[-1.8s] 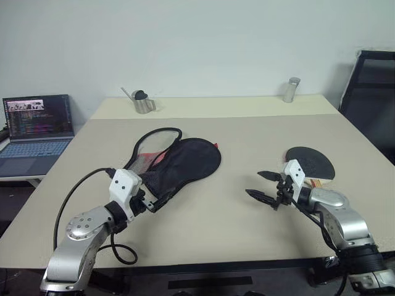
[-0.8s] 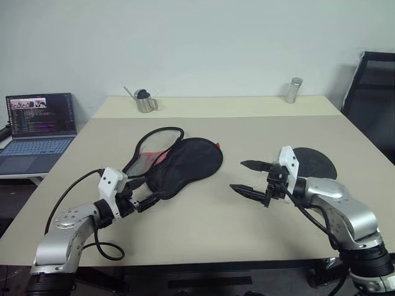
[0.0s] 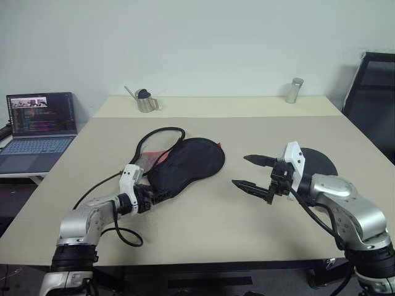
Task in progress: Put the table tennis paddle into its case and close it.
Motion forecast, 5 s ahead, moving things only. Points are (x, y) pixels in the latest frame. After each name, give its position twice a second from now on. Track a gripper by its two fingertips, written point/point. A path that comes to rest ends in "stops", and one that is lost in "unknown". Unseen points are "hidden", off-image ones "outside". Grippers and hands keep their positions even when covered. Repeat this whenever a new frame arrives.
black and red paddle case: (177, 162) (192, 156) (195, 156) (183, 159) (176, 160) (175, 159) (175, 159) (176, 158) (179, 157) (197, 161) (210, 165)
table tennis paddle: (314, 170) (315, 170) (314, 170) (304, 169) (297, 168) stops
white plush zipper charm: hidden hidden (176, 155) (168, 158) (162, 160) (162, 159) (161, 159) (163, 159) (166, 158) (174, 159) (179, 161)
left gripper: (158, 187)/(170, 192) (191, 177)/(197, 181) (206, 177)/(212, 179) (188, 194)/(199, 205) (168, 198)/(181, 217) (158, 180)/(172, 196) (147, 162)/(163, 175) (148, 156)/(163, 170) (156, 158)/(169, 175) (166, 156)/(179, 174) (173, 155)/(186, 173)
right gripper: (243, 157)/(231, 181) (252, 155)/(238, 179) (256, 156)/(242, 178) (251, 154)/(237, 174) (237, 153)/(224, 169) (219, 161)/(210, 172) (201, 168)/(195, 176) (202, 169)/(199, 175) (217, 167)/(214, 170) (237, 169)/(235, 172) (252, 173)/(250, 175)

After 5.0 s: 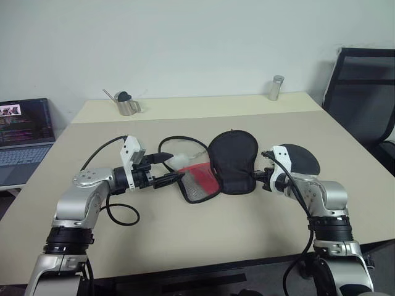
black and red paddle case: (210, 165) (210, 166) (210, 166) (222, 165) (226, 165) (225, 165) (224, 165) (223, 165) (220, 165) stops
table tennis paddle: (297, 167) (297, 167) (297, 167) (313, 171) (317, 172) (315, 171) (314, 171) (312, 170) (310, 168) (261, 144) (250, 149)
white plush zipper charm: (179, 161) (179, 161) (179, 161) (192, 159) (196, 158) (195, 158) (194, 158) (193, 158) (190, 158) stops
left gripper: (173, 155)/(186, 173) (175, 155)/(187, 173) (172, 155)/(184, 173) (167, 154)/(181, 170) (166, 152)/(180, 168) (174, 153)/(188, 171) (182, 154)/(194, 173) (180, 154)/(192, 173) (174, 157)/(186, 176) stops
right gripper: (252, 173)/(250, 175) (252, 171)/(249, 174) (266, 162)/(249, 166) (260, 160)/(243, 168) (270, 157)/(253, 165) (309, 156)/(291, 171) (325, 168)/(312, 186) (320, 171)/(310, 187) (319, 179)/(310, 184) (272, 160)/(262, 163) (260, 163)/(250, 166)

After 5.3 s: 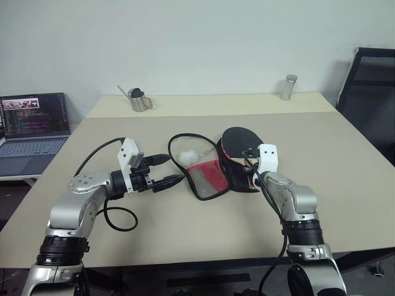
black and red paddle case: (218, 164) (218, 164) (218, 164) (219, 164) (221, 163) (228, 161) (242, 160) (244, 160) (245, 160) (244, 160) (236, 160)
left gripper: (172, 157)/(185, 176) (170, 158)/(184, 177) (168, 161)/(182, 179) (165, 166)/(178, 182) (176, 164)/(188, 180) (198, 155)/(210, 173) (226, 147)/(237, 166) (211, 143)/(222, 162) (189, 143)/(201, 162) (189, 140)/(201, 159) (191, 144)/(201, 164)
right gripper: (252, 165)/(243, 168) (251, 158)/(238, 165) (250, 150)/(233, 161) (252, 145)/(234, 161) (253, 143)/(239, 163) (264, 147)/(248, 166) (281, 152)/(263, 169) (276, 156)/(259, 167) (263, 161)/(249, 166) (267, 163)/(253, 165) (254, 164)/(243, 167)

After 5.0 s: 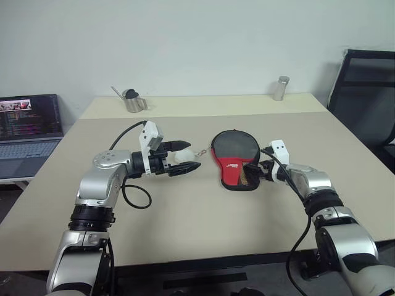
black and red paddle case: (236, 160) (230, 161) (209, 175) (204, 197) (206, 209) stops
table tennis paddle: (237, 155) (230, 157) (210, 168) (204, 188) (206, 198) stops
white plush zipper charm: (185, 157) (180, 157) (169, 158) (165, 166) (174, 168) (174, 168) (174, 168) (176, 167) (175, 167) (175, 167) (176, 164)
left gripper: (191, 144)/(201, 164) (184, 154)/(193, 174) (175, 178)/(178, 202) (175, 193)/(176, 221) (176, 194)/(177, 222) (174, 185)/(177, 211) (160, 162)/(173, 179) (165, 159)/(180, 172) (174, 162)/(187, 170) (174, 164)/(182, 168) (175, 162)/(182, 165)
right gripper: (254, 164)/(243, 167) (241, 167)/(236, 169) (221, 180)/(217, 183) (216, 202)/(212, 205) (221, 213)/(215, 217) (225, 203)/(213, 211) (214, 179)/(199, 197) (204, 178)/(189, 196) (203, 176)/(187, 193) (201, 178)/(186, 195) (194, 190)/(182, 206)

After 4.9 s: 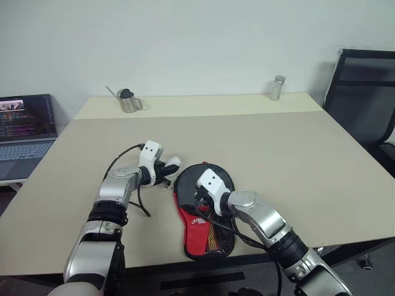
white plush zipper charm: (173, 165) (187, 159) (201, 153) (207, 147) hidden hidden hidden hidden hidden (230, 164) (235, 165)
left gripper: (172, 163)/(180, 166) (185, 156)/(193, 161) (199, 150)/(206, 155) (204, 144)/(212, 149) (204, 142)/(210, 149) (217, 144)/(220, 151) (227, 144)/(231, 151) (235, 161)/(236, 168) (218, 147)/(227, 162) (199, 135)/(214, 148) (192, 171)/(197, 195)
right gripper: (193, 190)/(180, 206) (200, 189)/(188, 204) (208, 187)/(196, 202) (209, 189)/(197, 203) (210, 191)/(198, 207) (210, 198)/(197, 214) (210, 198)/(197, 214) (209, 199)/(196, 214) (210, 199)/(197, 215) (212, 200)/(197, 217) (232, 173)/(218, 192)

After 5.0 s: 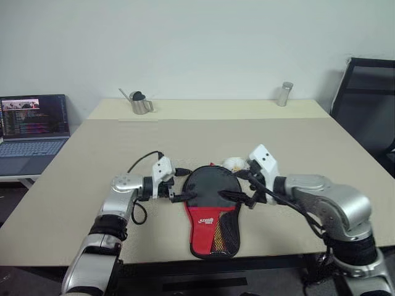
white plush zipper charm: (235, 165) (230, 164) (229, 164) (228, 164) (229, 163) (243, 170) (261, 200) (267, 246) (260, 284) (239, 286) (233, 280)
left gripper: (192, 171)/(197, 195) (206, 178)/(213, 201) (204, 179)/(211, 202) (207, 179)/(214, 202) (213, 179)/(219, 202) (214, 180)/(220, 204) stops
right gripper: (232, 173)/(218, 192) (239, 147)/(222, 155) (232, 153)/(220, 162) (229, 157)/(220, 164) (229, 159)/(223, 163) (243, 166)/(238, 170) (260, 195)/(255, 200) (267, 237)/(261, 247) (262, 277)/(255, 287) (252, 251)/(245, 277) (247, 182)/(238, 198)

